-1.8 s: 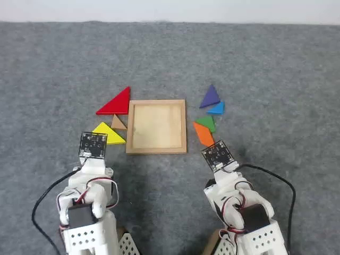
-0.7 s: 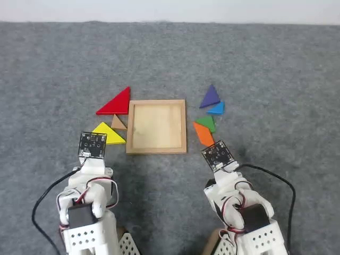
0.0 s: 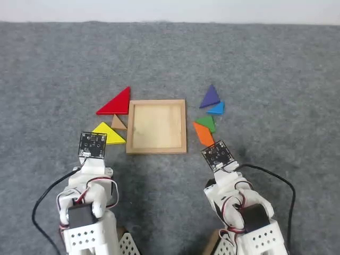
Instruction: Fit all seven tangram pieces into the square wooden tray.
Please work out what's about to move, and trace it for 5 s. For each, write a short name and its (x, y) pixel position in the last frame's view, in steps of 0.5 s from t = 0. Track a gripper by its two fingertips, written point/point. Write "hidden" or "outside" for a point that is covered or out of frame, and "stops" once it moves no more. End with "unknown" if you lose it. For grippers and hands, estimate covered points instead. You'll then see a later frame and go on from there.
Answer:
left gripper: (99, 159)/(95, 158) (99, 159)/(95, 158) (93, 154)/(87, 153) (86, 150)/(80, 149) (110, 147)/(91, 143) (116, 142)/(95, 152) (118, 147)/(96, 154) (114, 148)/(99, 146) (110, 149)/(103, 137) (104, 147)/(101, 130) (100, 141)/(98, 127)

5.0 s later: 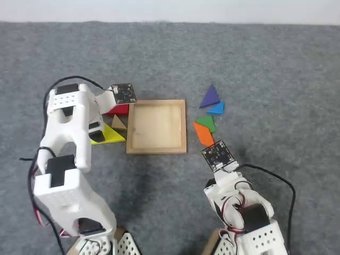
large yellow triangle: (104, 136) (104, 136) (104, 136) (104, 136) (104, 136) (105, 142) (107, 148) (107, 147) stops
left gripper: (100, 141)/(98, 127) (103, 150)/(97, 126) (105, 148)/(99, 123) (104, 149)/(98, 123) (104, 148)/(98, 123) (105, 153)/(101, 128) (106, 158)/(104, 133) (107, 157)/(105, 133) (108, 156)/(106, 132) stops

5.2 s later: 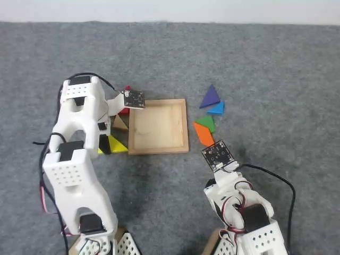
large yellow triangle: (107, 145) (107, 146) (107, 146) (107, 146) (107, 146) (106, 146) (106, 147) (107, 151) (108, 154) stops
left gripper: (108, 154)/(105, 132) (105, 145)/(104, 130) (102, 147)/(99, 130) (103, 157)/(98, 131) (103, 155)/(99, 132) (103, 153)/(99, 132) (102, 153)/(100, 134) (101, 156)/(99, 139) (100, 159)/(99, 144) (103, 166)/(100, 147) (105, 167)/(99, 143)

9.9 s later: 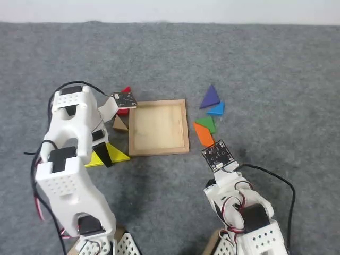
large yellow triangle: (107, 156) (108, 151) (117, 147) (126, 142) (128, 143) (129, 144) (129, 144) (130, 145) stops
square wooden tray: (158, 127) (159, 127) (165, 122) (170, 118) (171, 117) (171, 117) (171, 117) stops
orange parallelogram: (204, 135) (204, 135) (207, 134) (211, 134) (211, 134) (211, 134) (212, 134) (213, 134) stops
green square piece: (206, 125) (206, 125) (208, 125) (210, 124) (211, 124) (211, 124) (211, 124) (212, 125) stops
left gripper: (109, 167)/(98, 140) (105, 162)/(98, 141) (103, 157)/(98, 142) (102, 152)/(99, 143) (101, 159)/(98, 150) (100, 160)/(97, 152) (101, 159)/(98, 151) (104, 160)/(101, 152) (107, 161)/(104, 153) (106, 163)/(102, 157) (103, 166)/(99, 162)

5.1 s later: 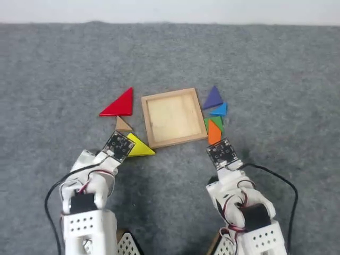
square wooden tray: (174, 118) (174, 118) (174, 118) (174, 118) (175, 120) (177, 122) (177, 122) (171, 124) (169, 129) (168, 135) (167, 139)
left gripper: (103, 166)/(98, 163) (99, 165)/(95, 162) (100, 166)/(96, 163) (100, 166)/(96, 163) (100, 166)/(96, 163) (100, 166)/(96, 163) (100, 166)/(96, 163) (100, 166)/(96, 163) (102, 163)/(98, 160) (106, 159)/(101, 156) (108, 156)/(104, 153)
right gripper: (219, 167)/(223, 165) (206, 152)/(212, 150) (194, 135)/(198, 132) (189, 128)/(194, 126) (193, 122)/(198, 120) (201, 115)/(205, 113) (200, 115)/(205, 114) (198, 118)/(203, 116) (199, 117)/(204, 116) (200, 116)/(205, 114) (201, 115)/(206, 114)

